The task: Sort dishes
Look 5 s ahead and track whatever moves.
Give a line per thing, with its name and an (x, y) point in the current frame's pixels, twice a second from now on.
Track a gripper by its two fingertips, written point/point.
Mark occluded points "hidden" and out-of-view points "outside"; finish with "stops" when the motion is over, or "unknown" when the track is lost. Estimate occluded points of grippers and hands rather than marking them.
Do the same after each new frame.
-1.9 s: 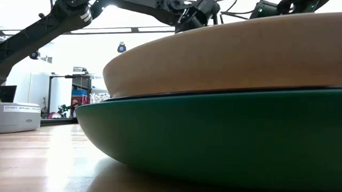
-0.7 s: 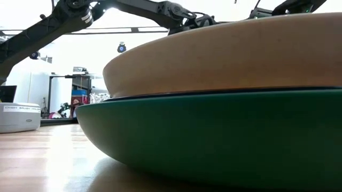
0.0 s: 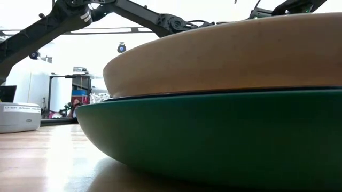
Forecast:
robot's left gripper: (223, 97)/(217, 104) (217, 92)/(215, 99) (213, 83)/(213, 89) (213, 82)/(214, 87) (213, 63)/(213, 64) (203, 75)/(204, 76) (190, 80)/(193, 84) (183, 80)/(185, 83) (182, 73)/(185, 76) (191, 42)/(192, 41) (199, 15)/(197, 8)
robot's right gripper: (259, 93)/(259, 93) (259, 93)/(259, 93) (253, 90)/(253, 90) (245, 85)/(245, 85) (259, 90)/(261, 89) (259, 91)/(261, 89) (262, 92)/(265, 89) (263, 87)/(266, 85) (261, 80)/(265, 78) (261, 72)/(264, 71) (257, 52)/(258, 53)

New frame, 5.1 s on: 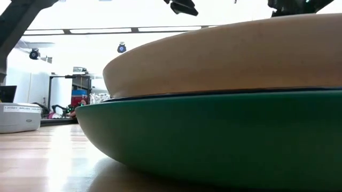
robot's left gripper: (196, 13)/(193, 6) (195, 20)/(194, 13) (208, 7)/outside outside outside outside outside outside outside (177, 7)/outside (174, 17)/(169, 6)
robot's right gripper: (256, 44)/(256, 46) (256, 41)/(255, 44) (257, 44)/(256, 47) (262, 66)/(262, 69) (261, 67)/(261, 70) (262, 68)/(261, 71) (261, 68)/(261, 71) (256, 57)/(256, 59) (265, 40)/(262, 44) (280, 52)/(276, 57) (277, 69)/(273, 75)

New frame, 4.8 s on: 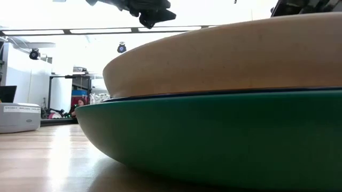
tan plate: (262, 64) (262, 64) (262, 64) (261, 57) (259, 45) (267, 30) (283, 10) (260, 5) (225, 15) (205, 34) (189, 55)
robot's left gripper: (175, 15)/(170, 4) (173, 25)/(168, 13) (174, 33)/(171, 19) (175, 40)/(172, 27) (175, 36)/(172, 23) (174, 36)/(171, 22) outside (155, 4)/outside (150, 23)/(152, 18) (146, 23)/(150, 21) (138, 22)/(144, 24)
robot's right gripper: (285, 61)/(282, 66) (279, 88)/(274, 96) (286, 76)/(275, 88) (274, 95)/(263, 104) (258, 108)/(252, 114) (237, 110)/(237, 110) (235, 46)/(235, 46) outside outside (200, 19)/(200, 19) (187, 32)/(187, 32)

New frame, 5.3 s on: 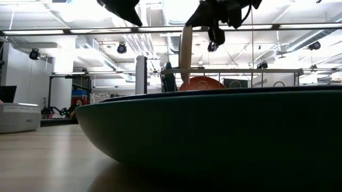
tan plate: (186, 57) (185, 66) (186, 74) (187, 80) (187, 82) (189, 82) stops
robot's right gripper: (187, 28)/(187, 28) (186, 39)/(186, 39) (187, 50)/(187, 50) (185, 58)/(185, 58) (185, 62)/(185, 61) (187, 64)/(183, 58) (185, 64)/(179, 54) (186, 67)/(180, 56) (187, 68)/(180, 58) (185, 76)/(177, 66) (184, 76)/(176, 66)

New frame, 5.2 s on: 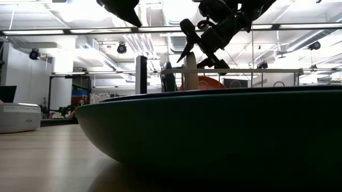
tan plate: (191, 81) (195, 88) (197, 90) (199, 91) (199, 91) (196, 91) stops
robot's left gripper: (134, 21)/(140, 25) (133, 21)/(140, 25) (133, 22)/(140, 25) (133, 22)/(140, 26) (133, 22)/(140, 26) (133, 22)/(140, 26) (133, 23)/(141, 25) (148, 24)/(151, 15) (126, 52)/(111, 34) (102, 38)/(64, 10) (136, 82)/(102, 75)
robot's right gripper: (186, 77)/(177, 68) (192, 79)/(183, 71) (197, 77)/(189, 69) (203, 78)/(195, 71) (207, 72)/(199, 64) (217, 68)/(211, 61) (225, 45)/(225, 45) (249, 63)/(250, 68) (289, 36)/(287, 53) (323, 36)/(323, 65) (311, 85)/(320, 110)

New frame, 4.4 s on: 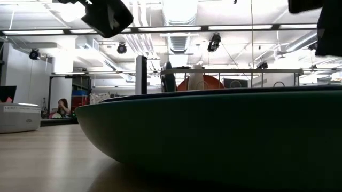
blue floral plate: (256, 108) (257, 108) (259, 105) (261, 104) (264, 105) (266, 102) (269, 99) (270, 93) (270, 82) (261, 61) (270, 15)
green shallow bowl: (240, 136) (240, 136) (240, 136) (243, 136) (246, 135) (248, 135) (251, 134) (251, 133) (255, 135) stops
robot's left gripper: (105, 30)/outside (133, 71)/(99, 59) (138, 117)/(105, 119) (142, 122)/(111, 125) (150, 123)/(121, 128) (153, 132)/(127, 139) (158, 133)/(133, 137) (160, 131)/(134, 135) (158, 118)/(132, 117) (155, 80)/(125, 62) (140, 17)/outside
robot's right gripper: (326, 34)/(323, 60) (316, 79)/(323, 105) (303, 78)/(314, 103) (297, 38)/(304, 66) (312, 76)/(322, 94) (309, 92)/(322, 110) (280, 102)/(294, 122) (271, 97)/(275, 102) (273, 78)/(274, 82) (270, 56)/(271, 59) (264, 15)/(263, 19)

